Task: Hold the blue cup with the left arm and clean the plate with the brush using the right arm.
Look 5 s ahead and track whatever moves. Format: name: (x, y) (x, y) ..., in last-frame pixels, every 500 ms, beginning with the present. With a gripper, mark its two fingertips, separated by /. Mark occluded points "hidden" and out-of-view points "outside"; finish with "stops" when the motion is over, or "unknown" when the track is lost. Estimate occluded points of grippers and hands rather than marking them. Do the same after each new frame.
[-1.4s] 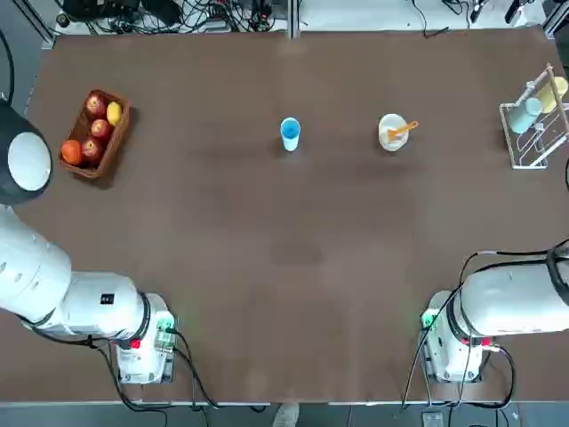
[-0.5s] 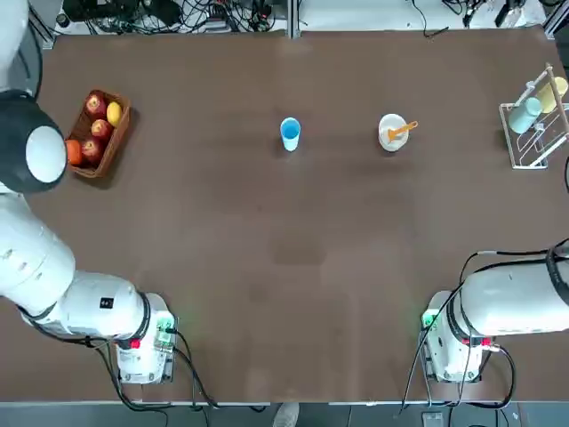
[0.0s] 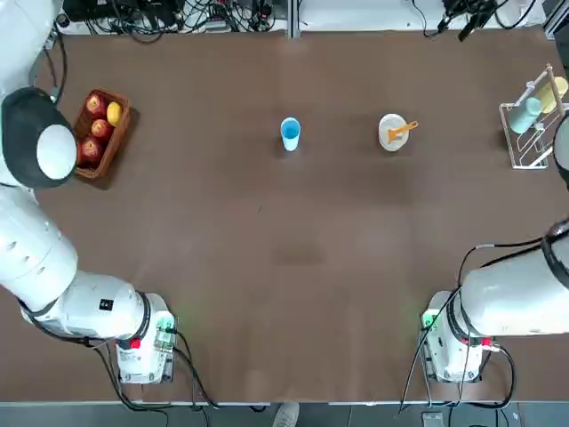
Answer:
left gripper: (163, 21)/(159, 29) (186, 42)/(183, 54) (209, 63)/(208, 79) (230, 83)/(228, 103) (248, 99)/(244, 122) (260, 112)/(256, 136) (268, 120)/(263, 144) (274, 124)/(270, 149) (279, 124)/(275, 149) (284, 124)/(280, 149) (287, 124)/(284, 149)
right gripper: (438, 31)/(461, 40) (431, 57)/(449, 66) (423, 83)/(437, 93) (416, 105)/(425, 114) (413, 114)/(419, 123) (413, 118)/(418, 125) stops

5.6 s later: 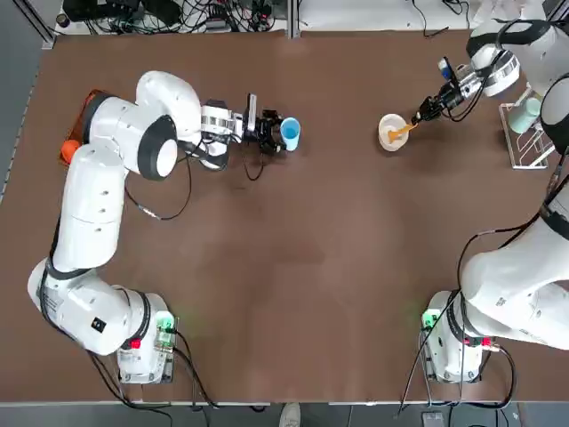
orange-handled brush: (399, 133) (398, 131) (394, 114) (374, 102) (344, 94) (323, 103) (303, 111) (294, 115) (294, 119) stops
right gripper: (413, 121)/(415, 125) (411, 120)/(414, 123) (405, 99)/(409, 103) (382, 83)/(387, 86) (349, 74)/(354, 76) (327, 84)/(332, 86) (305, 95)/(309, 96) (296, 98)/(300, 99) (295, 102)/(299, 103) stops

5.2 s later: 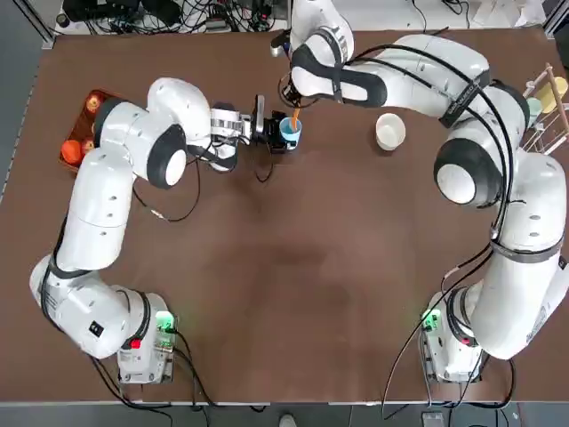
orange-handled brush: (294, 122) (293, 121) (293, 121) (298, 124) (293, 123) (293, 123) (296, 125) (292, 124) (299, 123) (313, 97) (327, 71)
right gripper: (295, 106)/(300, 107) (295, 106)/(300, 107) (295, 106)/(300, 107) (299, 109)/(303, 109) (294, 108)/(299, 109) (293, 106)/(298, 107) (297, 111)/(301, 112) (294, 109)/(298, 110) (300, 108)/(304, 109) (316, 78)/(321, 79) (333, 48)/(338, 49)

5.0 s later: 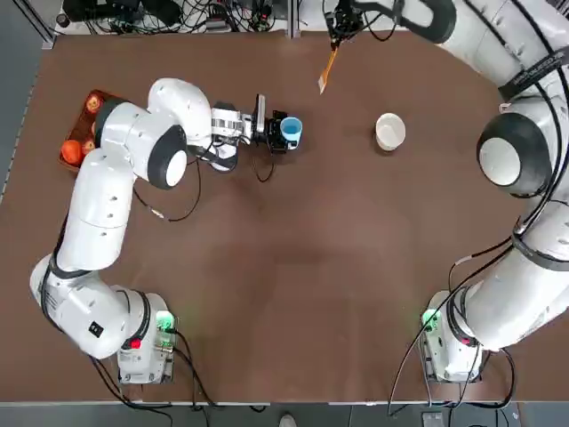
orange-handled brush: (327, 71) (371, 73) (396, 85) (404, 94) (408, 105) (405, 117) (401, 119) (397, 123) (395, 127) stops
left gripper: (298, 126)/(297, 144) (297, 126)/(296, 145) (296, 126)/(295, 146) (295, 126)/(293, 146) (294, 125)/(292, 147) (293, 125)/(290, 150) (292, 126)/(289, 151) (291, 126)/(287, 151) (289, 125)/(285, 149) (286, 124)/(283, 149) (279, 121)/(276, 146)
right gripper: (333, 48)/(338, 49) (379, 51)/(384, 53) (407, 64)/(411, 67) (418, 75)/(422, 78) (422, 87)/(426, 91) (418, 100)/(421, 104) (413, 103)/(416, 107) (409, 106)/(413, 111) (406, 106)/(413, 114) (410, 104)/(418, 114) (413, 98)/(424, 110)

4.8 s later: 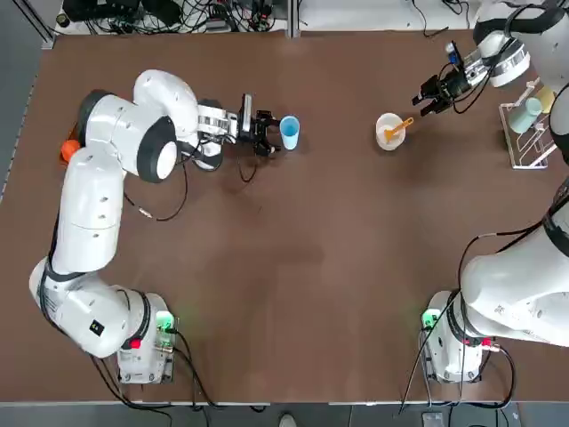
left gripper: (284, 124)/(280, 149) (272, 117)/(270, 142) (246, 102)/(246, 129) (214, 93)/(212, 114) (183, 83)/(188, 99) (177, 83)/(179, 94) (163, 43)/(162, 55) (150, 29)/(150, 43) (138, 16)/(138, 31) outside outside
right gripper: (413, 102)/(422, 114) (414, 92)/(428, 104) (440, 67)/(461, 63) (437, 55)/(461, 52) (445, 41)/(471, 39) (459, 20)/(491, 17) (461, 25)/(494, 22) (462, 24)/(496, 21) (464, 23)/(498, 21) stops

